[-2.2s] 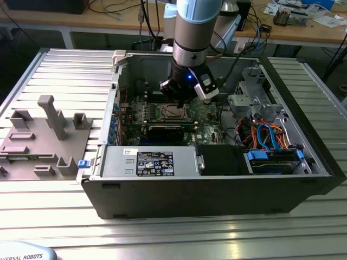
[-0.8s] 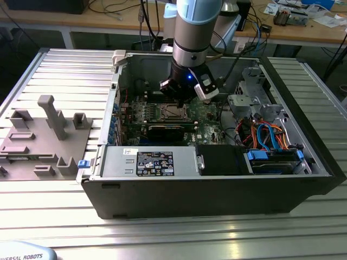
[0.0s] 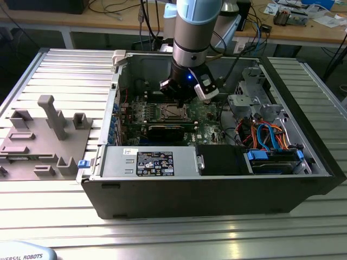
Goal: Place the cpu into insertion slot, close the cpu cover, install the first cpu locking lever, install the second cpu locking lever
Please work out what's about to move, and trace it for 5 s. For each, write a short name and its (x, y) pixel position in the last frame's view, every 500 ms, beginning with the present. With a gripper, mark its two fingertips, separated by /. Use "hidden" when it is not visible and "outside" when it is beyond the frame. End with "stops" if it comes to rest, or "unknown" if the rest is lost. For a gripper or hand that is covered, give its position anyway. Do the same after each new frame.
gripper: (180, 106)/(180, 106) (180, 109)/(180, 109) (180, 111)/(180, 111) (178, 113)/(178, 113) (174, 113)/(173, 113) (171, 114)/(170, 114) (167, 115)/(167, 116) (163, 117)/(163, 117) (160, 119)/(159, 119) stops

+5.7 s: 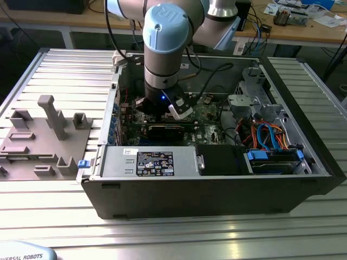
gripper: (158, 119)/(158, 119) (158, 119)/(158, 119) (158, 119)/(158, 119) (159, 119)/(158, 119) (159, 118)/(159, 118) (159, 119)/(159, 119) (159, 119)/(159, 119) (159, 118)/(159, 118) (161, 118)/(161, 118) (166, 117)/(166, 117) (170, 117)/(170, 117)

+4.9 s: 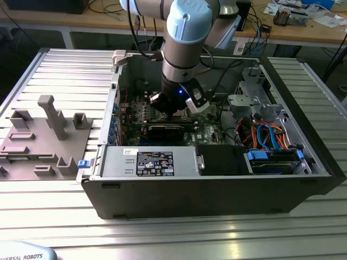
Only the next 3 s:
gripper: (169, 117)/(169, 117) (173, 115)/(173, 115) (175, 113)/(174, 113) (175, 111)/(175, 111) (176, 111)/(175, 111) (176, 108)/(176, 108) (176, 104)/(176, 104)

